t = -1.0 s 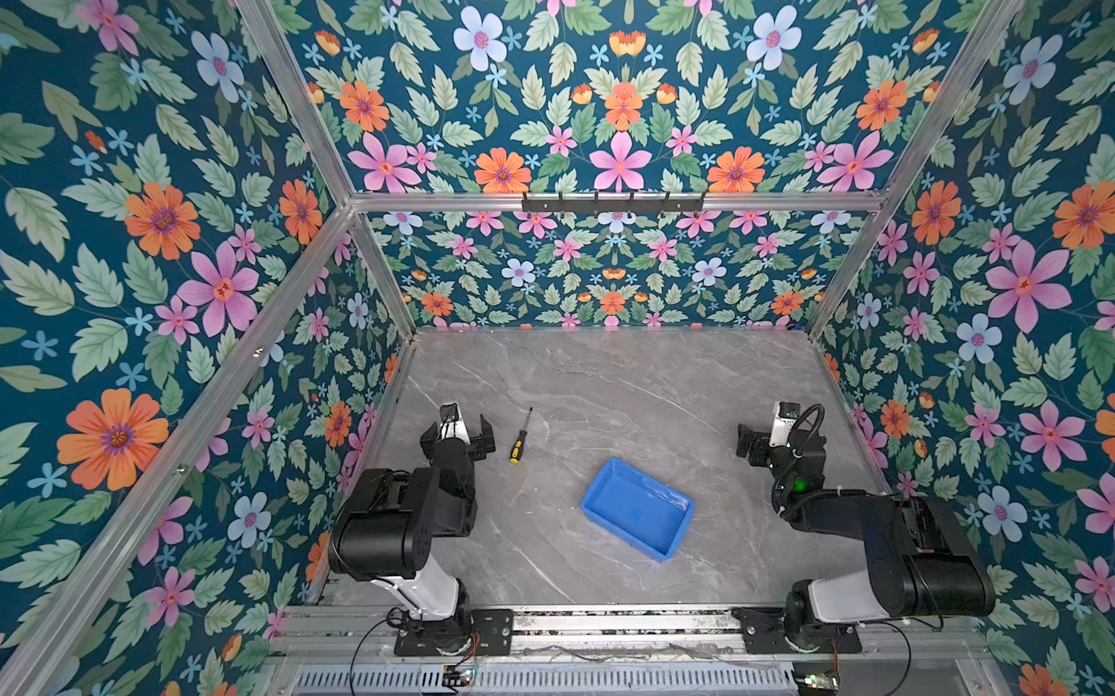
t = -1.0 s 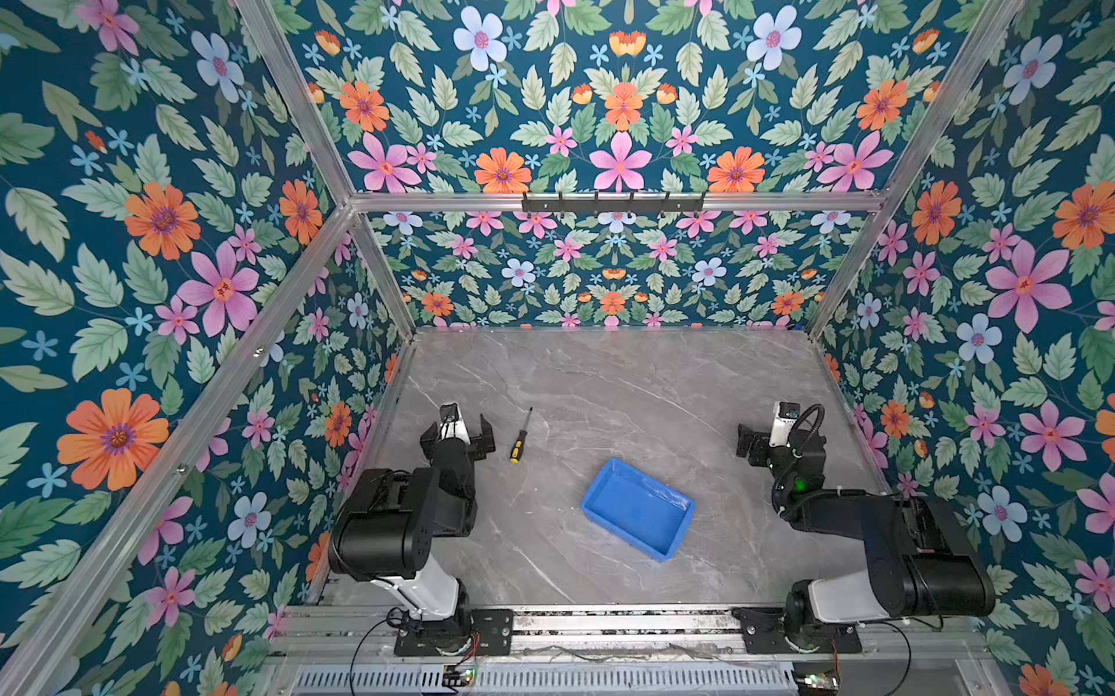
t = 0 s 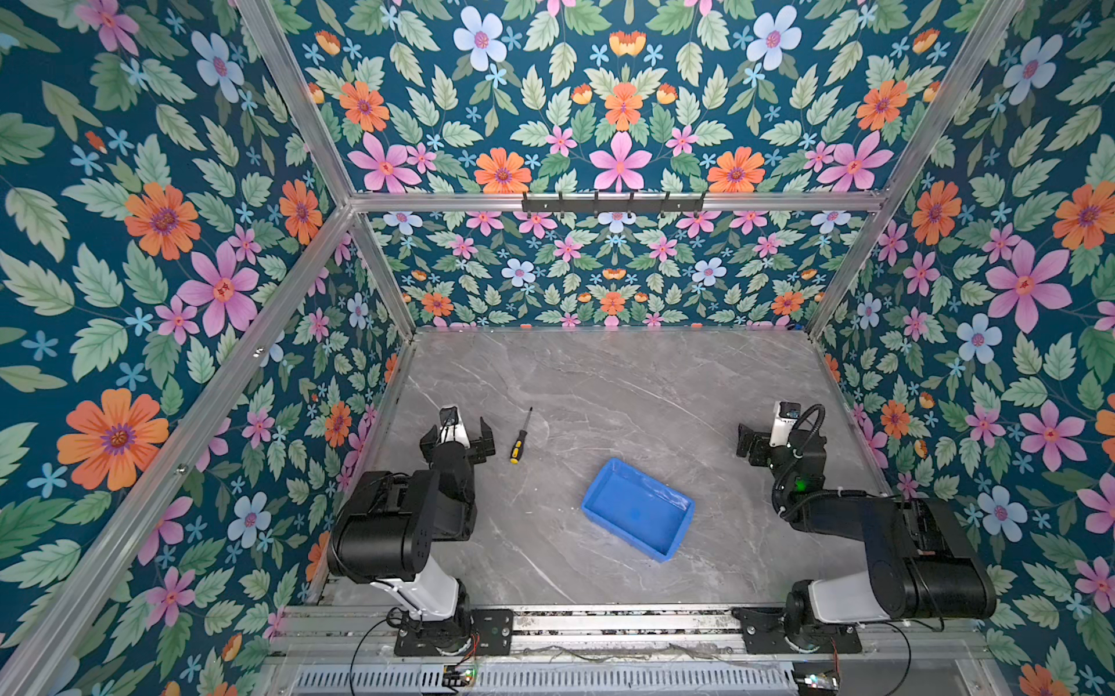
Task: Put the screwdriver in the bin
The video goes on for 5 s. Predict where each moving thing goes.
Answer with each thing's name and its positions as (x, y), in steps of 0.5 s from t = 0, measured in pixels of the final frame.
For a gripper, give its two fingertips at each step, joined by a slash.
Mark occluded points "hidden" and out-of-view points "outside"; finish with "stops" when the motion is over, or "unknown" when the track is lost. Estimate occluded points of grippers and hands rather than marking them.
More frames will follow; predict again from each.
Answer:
yellow and black screwdriver: (521, 437) (521, 437) (521, 437) (521, 437) (521, 437) (521, 437) (520, 436) (522, 435) (532, 424) (570, 416) (604, 433)
left gripper: (434, 425)/(483, 418) (440, 408)/(490, 400) (462, 400)/(510, 394) (490, 417)/(533, 412) (494, 429)/(534, 425) (498, 442)/(535, 438) (511, 443)/(525, 445) (513, 442)/(527, 444) (521, 431)/(535, 435) (556, 419)/(568, 428) (589, 431)/(594, 444)
right gripper: (739, 425)/(784, 425) (737, 417)/(783, 417) (718, 426)/(761, 422) (672, 458)/(711, 444) (646, 466)/(684, 452) (619, 473)/(657, 459) (620, 473)/(658, 460) (624, 473)/(662, 461) (634, 472)/(672, 460) (657, 484)/(695, 470) (690, 515)/(728, 498)

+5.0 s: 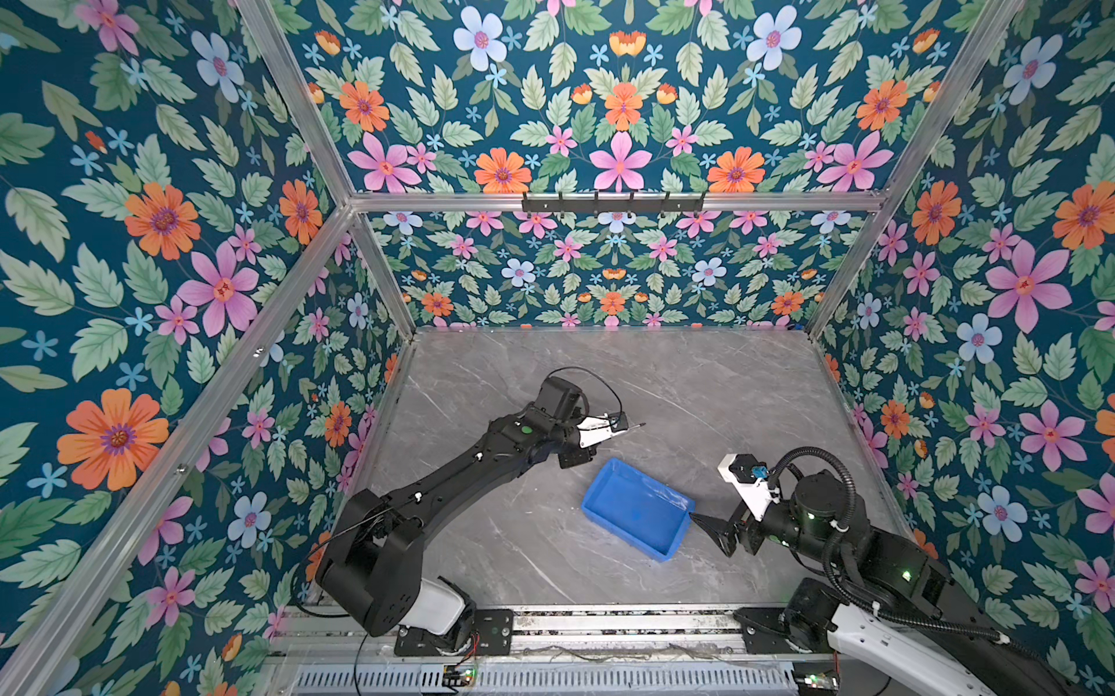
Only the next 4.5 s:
yellow and black screwdriver: (605, 433) (627, 471) (633, 492) (633, 505) stops
left gripper: (589, 432)/(594, 444) (612, 465)/(611, 478) (620, 484)/(616, 495) (621, 494)/(615, 505) (626, 488)/(613, 512) (630, 480)/(617, 510) (614, 456)/(618, 484) (545, 413)/(574, 426) (472, 415)/(514, 415) (444, 426)/(490, 423)
right gripper: (690, 515)/(728, 498) (702, 533)/(740, 515) (706, 542)/(744, 522) (706, 545)/(744, 524) (705, 545)/(744, 524) (701, 541)/(740, 521) (692, 516)/(730, 499) (702, 460)/(743, 451) (729, 437)/(773, 435) (751, 437)/(794, 440)

